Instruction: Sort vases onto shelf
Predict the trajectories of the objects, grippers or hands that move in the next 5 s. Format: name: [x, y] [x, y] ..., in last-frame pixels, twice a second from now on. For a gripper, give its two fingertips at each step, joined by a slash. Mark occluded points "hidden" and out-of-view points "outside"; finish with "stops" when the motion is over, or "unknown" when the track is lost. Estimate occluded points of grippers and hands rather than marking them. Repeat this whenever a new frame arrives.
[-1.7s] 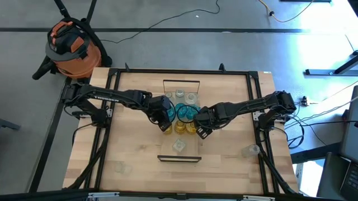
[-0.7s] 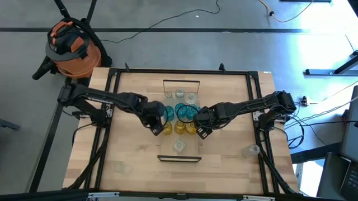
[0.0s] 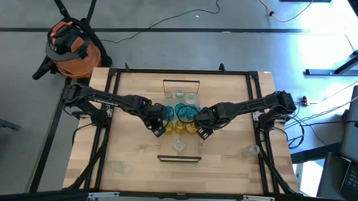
robot's left gripper: [157, 126]/[159, 129] [142, 129]/[143, 132] [140, 129]/[141, 131] [140, 129]/[141, 131] [141, 128]/[142, 130] stops
robot's right gripper: [208, 129]/[212, 125] [228, 133]/[232, 128] [253, 145]/[259, 143] [252, 151]/[258, 149] [251, 147]/[257, 145] [251, 147]/[257, 146] [251, 145]/[258, 143] [253, 144]/[259, 143] [258, 146]/[265, 145] [255, 153]/[261, 151] [254, 156]/[259, 155]

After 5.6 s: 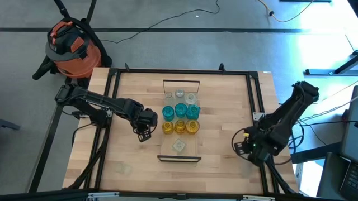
clear ribbed glass vase: hidden hidden hidden hidden hidden [212, 135] [203, 136] [194, 145] [191, 145] stops
robot's left gripper: [143, 128]/[144, 130] [144, 128]/[144, 130] [147, 126]/[148, 128] [147, 126]/[148, 128] [147, 126]/[148, 128] [147, 127]/[148, 129] [145, 127]/[145, 129] [137, 122]/[137, 124] [136, 122]/[137, 125] [137, 122]/[138, 124] [139, 128]/[140, 130]
robot's right gripper: [243, 148]/[245, 148] [240, 154]/[243, 153] [233, 165]/[242, 160] [231, 169]/[236, 166] [216, 153]/[220, 150] [211, 137]/[214, 133] [203, 137]/[206, 132] [194, 147]/[197, 141] [190, 149]/[193, 142] [190, 149]/[194, 139] [190, 147]/[195, 137]

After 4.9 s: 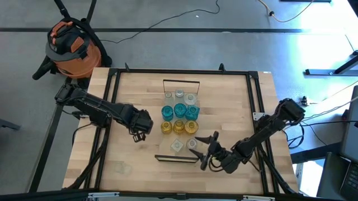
robot's left gripper: [137, 124]/[138, 126] [147, 142]/[149, 143] [156, 140]/[157, 140] [157, 142]/[158, 142] [162, 146]/[162, 146] [163, 146]/[163, 146] [151, 136]/[151, 136] [119, 163]/[119, 164] [116, 155]/[115, 162] [119, 161]/[119, 168] [120, 159]/[120, 159]
robot's right gripper: [190, 148]/[195, 138] [197, 137]/[201, 127] [214, 115]/[220, 106] [217, 111]/[224, 102] [217, 111]/[224, 103] [219, 110]/[226, 101] [229, 99]/[236, 91] [228, 94]/[235, 87] stops

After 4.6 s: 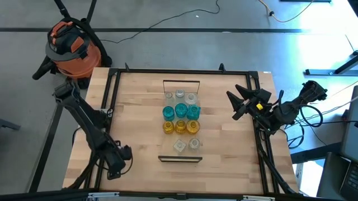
clear round glass vase: [123, 167] hidden hidden hidden hidden hidden hidden hidden hidden [169, 145] [169, 145]
robot's left gripper: [119, 161]/[119, 169] [123, 153]/[123, 154] [147, 131]/[147, 131] [157, 136]/[157, 137] [161, 141]/[161, 142] [165, 142]/[165, 144] [164, 140]/[165, 144] [168, 140]/[169, 146] [169, 135]/[170, 140] [173, 109]/[175, 114] [147, 83]/[149, 87]
robot's right gripper: [229, 92]/[236, 86] [229, 91]/[236, 86] [227, 94]/[233, 88] [227, 94]/[232, 88] [225, 98]/[230, 91] [223, 101]/[228, 93] [223, 102]/[228, 93] [223, 102]/[228, 93] [223, 102]/[228, 93] [228, 99]/[231, 89] [262, 79]/[260, 71]

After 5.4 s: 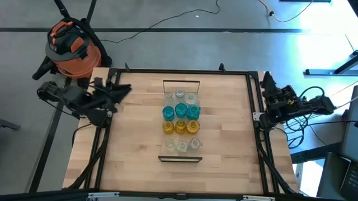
robot's left gripper: [133, 86]/[134, 89] [116, 82]/[116, 85] [133, 98]/[133, 101] [141, 112]/[141, 114] stops
robot's right gripper: [268, 76]/[266, 73] [273, 76]/[271, 74] [245, 83]/[246, 82] [235, 90]/[236, 89] [223, 110]/[223, 107] stops

